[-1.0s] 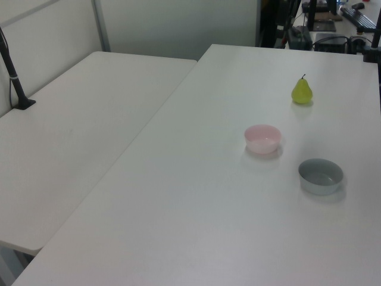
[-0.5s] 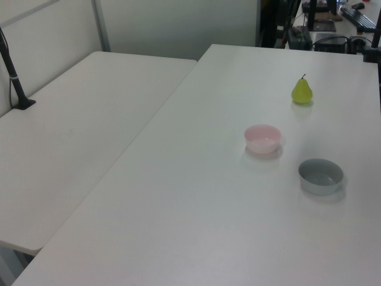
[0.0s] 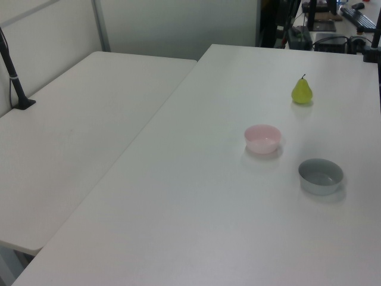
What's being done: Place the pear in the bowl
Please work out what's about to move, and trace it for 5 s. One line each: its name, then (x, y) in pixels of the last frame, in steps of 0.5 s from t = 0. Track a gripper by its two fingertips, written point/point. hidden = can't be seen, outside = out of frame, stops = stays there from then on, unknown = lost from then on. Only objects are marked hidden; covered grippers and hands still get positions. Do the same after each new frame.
green pear: (302, 92) (302, 92) (302, 92) (302, 92) (302, 92) (302, 92) (302, 92) (302, 92) (301, 91) (299, 86) (294, 66)
gripper: (285, 29)/(279, 38) (285, 29)/(279, 38) (287, 27)/(286, 38) (300, 18)/(304, 29) (313, 30)/(316, 40) (312, 55)/(312, 66) (309, 70)/(308, 81) (307, 78)/(305, 89) (303, 87)/(301, 96) (301, 86)/(299, 94) (296, 62)/(293, 70)

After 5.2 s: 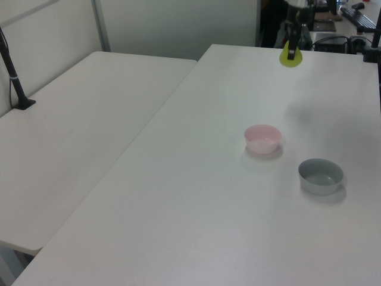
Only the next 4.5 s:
green pear: (291, 54) (286, 41) (274, 55) (266, 83) (262, 109) (260, 128) (261, 133) (263, 136) stops
gripper: (293, 51)/(291, 59) (288, 36)/(285, 43) (275, 48)/(271, 55) (267, 82)/(265, 90) (264, 108)/(263, 118) (261, 124)/(259, 135) (261, 126)/(259, 138) (261, 111)/(257, 125) (270, 60)/(264, 72) (291, 27)/(283, 37)

